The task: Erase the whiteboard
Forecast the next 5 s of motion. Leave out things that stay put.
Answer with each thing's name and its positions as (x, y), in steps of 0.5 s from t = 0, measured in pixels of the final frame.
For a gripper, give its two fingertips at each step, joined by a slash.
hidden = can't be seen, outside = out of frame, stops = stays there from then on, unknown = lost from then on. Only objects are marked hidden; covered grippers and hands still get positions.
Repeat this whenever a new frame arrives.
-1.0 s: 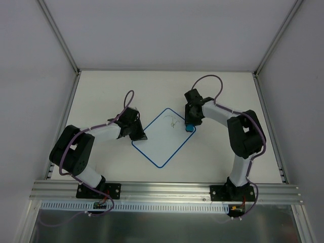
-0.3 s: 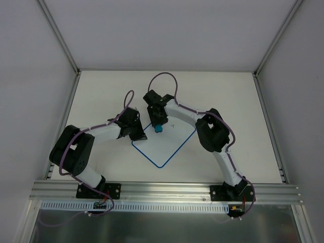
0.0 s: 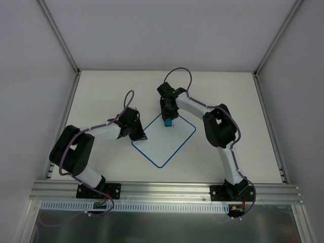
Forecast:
blue eraser: (168, 121) (174, 116) (161, 121) (183, 124) (172, 124) (171, 125) (180, 129) (176, 136) (174, 143) (194, 137) (218, 132)
robot's right gripper: (166, 120)/(171, 120) (172, 116)/(177, 115) (158, 121)/(163, 120) (180, 123)/(185, 123) (172, 124)/(177, 123) (163, 124)/(168, 124) (185, 126)/(190, 127) (180, 132)/(185, 131) (166, 144)/(171, 143) (189, 135)/(194, 135) (223, 128)/(228, 130)

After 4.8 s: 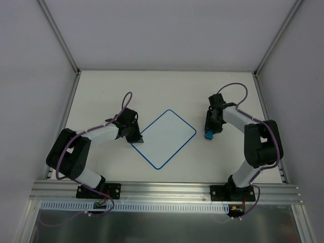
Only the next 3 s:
blue eraser: (210, 133) (229, 130) (233, 130) stops
robot's left gripper: (144, 140)/(144, 140) (138, 129)/(138, 128) (118, 125)/(133, 120) (101, 118)/(119, 113) (62, 114)/(83, 108) (46, 124)/(68, 119) unknown
robot's right gripper: (207, 132)/(213, 132) (231, 128)/(236, 131) (228, 124)/(243, 131) (249, 103)/(267, 113) (264, 104)/(289, 113) (267, 116)/(295, 121) unknown

